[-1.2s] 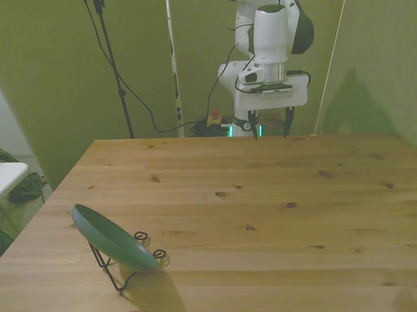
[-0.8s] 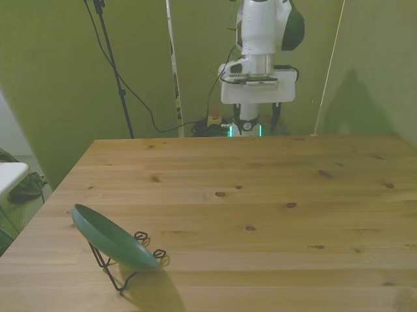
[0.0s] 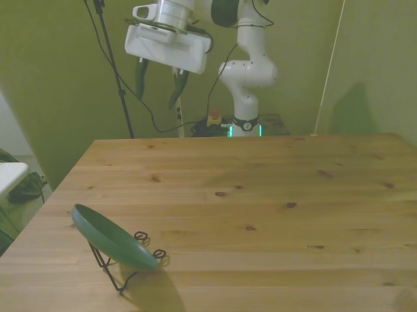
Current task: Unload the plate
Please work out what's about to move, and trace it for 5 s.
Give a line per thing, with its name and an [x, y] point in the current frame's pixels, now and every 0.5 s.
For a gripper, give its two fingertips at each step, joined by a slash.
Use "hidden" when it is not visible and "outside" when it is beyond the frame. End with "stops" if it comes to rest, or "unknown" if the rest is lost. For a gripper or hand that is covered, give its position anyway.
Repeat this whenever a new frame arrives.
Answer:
green plate: [115, 238] [115, 238] [115, 238] [115, 238] [115, 238] [115, 238] [115, 238] [112, 237] [107, 237] [117, 231] [178, 212]
gripper: [139, 97]/[167, 106] [111, 98]/[139, 107] [74, 131]/[100, 140] [58, 162]/[87, 172] [55, 192]/[87, 203] [63, 204]/[97, 215] [60, 204]/[89, 212] [64, 209]/[82, 213] [74, 213]/[75, 214] [74, 204]/[74, 204] [138, 174]/[138, 174]

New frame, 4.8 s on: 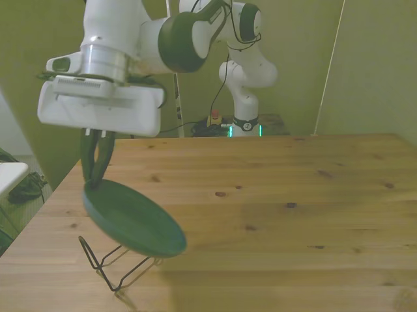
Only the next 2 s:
green plate: [134, 218] [243, 201] [236, 210] [229, 219] [225, 224]
gripper: [95, 185]/[95, 185] [194, 175]/[194, 175] [198, 199]/[198, 199] [190, 211]/[190, 211] [188, 210]/[191, 210]

